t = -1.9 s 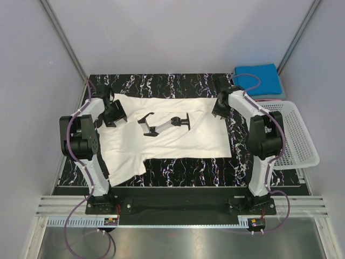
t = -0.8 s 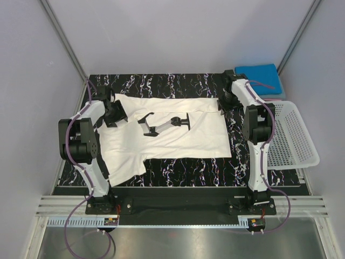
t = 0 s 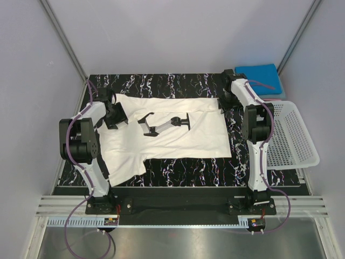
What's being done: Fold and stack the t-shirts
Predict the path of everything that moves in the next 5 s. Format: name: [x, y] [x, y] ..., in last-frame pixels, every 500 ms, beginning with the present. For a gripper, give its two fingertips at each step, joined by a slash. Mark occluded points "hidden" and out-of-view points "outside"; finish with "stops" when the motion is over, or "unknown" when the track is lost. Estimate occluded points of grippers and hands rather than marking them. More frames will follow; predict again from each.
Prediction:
robot's left gripper: [118, 128]/[127, 123] [117, 127]/[126, 123] [117, 128]/[126, 123] [117, 127]/[126, 123] [117, 128]/[126, 124] [115, 127]/[122, 123] [117, 127]/[121, 125] [118, 127]/[121, 126] [119, 120]/[119, 120] [118, 108]/[118, 108] [112, 88]/[112, 88]
robot's right gripper: [220, 110]/[222, 114] [221, 108]/[223, 112] [220, 107]/[222, 112] [220, 109]/[222, 114] [221, 112]/[221, 112] [220, 112]/[220, 112] [220, 112]/[220, 112] [220, 112]/[220, 112] [221, 112]/[221, 112] [222, 111]/[222, 111] [226, 102]/[226, 102]

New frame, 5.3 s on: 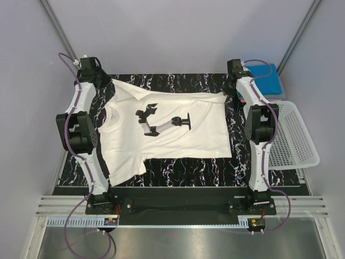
white t-shirt with robot print: [160, 129] [160, 123] [160, 121] [160, 120] [159, 119] [159, 119] stops
robot's left gripper: [110, 80]/[110, 80] [105, 67]/[105, 67] [103, 65]/[103, 65] [108, 75]/[108, 75] [99, 70]/[99, 70] [110, 66]/[110, 66] [110, 67]/[110, 67] [108, 63]/[108, 63] [106, 58]/[106, 58] [108, 85]/[114, 74] [123, 115]/[131, 101]
robot's right gripper: [225, 95]/[225, 95] [226, 80]/[226, 80] [224, 75]/[224, 75] [225, 78]/[225, 78] [222, 77]/[222, 77] [219, 80]/[219, 80] [217, 83]/[219, 85] [213, 83]/[216, 85] [213, 74]/[218, 78] [216, 87]/[221, 91] [220, 105]/[226, 110]

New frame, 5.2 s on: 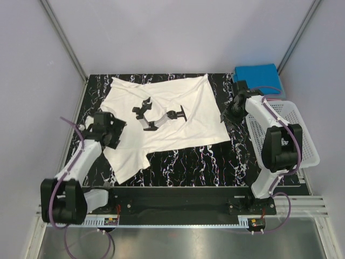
robot's left gripper: [119, 139]/[125, 124] [111, 178]/[112, 170] [116, 180]/[117, 176] [117, 169]/[119, 160] [110, 164]/[112, 155] [110, 172]/[112, 168] [112, 175]/[114, 171] [114, 174]/[117, 170] [116, 170]/[116, 170] [110, 159]/[110, 159] [107, 153]/[107, 153]
robot's right gripper: [222, 122]/[228, 127] [220, 130]/[226, 135] [220, 129]/[226, 134] [222, 124]/[229, 130] [222, 125]/[229, 131] [223, 126]/[229, 131] [223, 126]/[229, 131] [221, 131]/[228, 136] [220, 135]/[226, 142] [225, 139]/[229, 145] [231, 138]/[231, 138]

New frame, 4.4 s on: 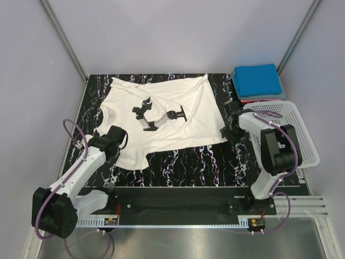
white t-shirt with robot print: [157, 118] [158, 118] [160, 109] [164, 89] [177, 119] [164, 105] [161, 120] [169, 106] [161, 101] [170, 129] [162, 102]
robot's left gripper: [112, 159]/[112, 159] [108, 156]/[108, 156] [108, 131]/[108, 131] [53, 42]/[53, 42] [94, 49]/[94, 49] [63, 44]/[63, 44] [55, 57]/[55, 57] [71, 35]/[71, 35] [46, 47]/[46, 47] [49, 63]/[49, 63] [81, 26]/[81, 26]
robot's right gripper: [224, 138]/[229, 145] [229, 140]/[229, 140] [234, 118]/[234, 118] [268, 53]/[268, 53] [248, 49]/[248, 49] [268, 48]/[268, 48] [267, 74]/[267, 74] [256, 46]/[256, 46] [262, 64]/[262, 64] [272, 83]/[272, 83] [232, 47]/[232, 47]

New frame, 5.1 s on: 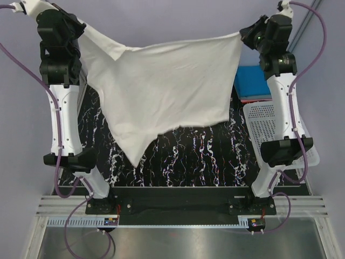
white t-shirt with robot print: [157, 89] [157, 63] [170, 110] [169, 121] [170, 121] [170, 120] [170, 118] stops
robot's left gripper: [71, 14]/[71, 14] [77, 45]/[77, 45] [99, 118]/[99, 118] [105, 136]/[105, 136] [105, 133]/[105, 133] [109, 122]/[109, 122] [110, 115]/[110, 115] [110, 116]/[110, 116] [109, 114]/[111, 113] [118, 116]/[126, 113] [123, 144]/[131, 141]
robot's right gripper: [242, 31]/[242, 31] [247, 54]/[247, 54] [235, 115]/[235, 115] [234, 138]/[234, 138] [237, 139]/[237, 139] [235, 134]/[235, 134] [236, 131]/[236, 131] [235, 126]/[235, 126] [233, 123]/[233, 123] [227, 118]/[228, 119] [221, 133]/[221, 133]

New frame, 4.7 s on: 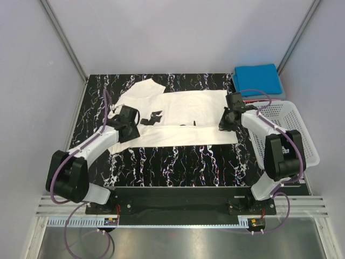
robot's left gripper: [127, 138]/[135, 136] [115, 144]/[123, 140] [105, 140]/[114, 136] [116, 129]/[129, 124] [114, 132]/[127, 125] [108, 130]/[119, 123] [111, 129]/[120, 123] [114, 125]/[121, 122] [117, 123]/[118, 122] [118, 119]/[118, 119] [123, 107]/[123, 107]
robot's right gripper: [220, 129]/[220, 129] [224, 139]/[224, 139] [228, 148]/[228, 148] [218, 136]/[218, 137] [214, 135]/[215, 135] [178, 119]/[182, 120] [153, 129]/[157, 131] [144, 134]/[149, 136] [144, 132]/[146, 134] [145, 132]/[145, 132] [149, 125]/[149, 125]

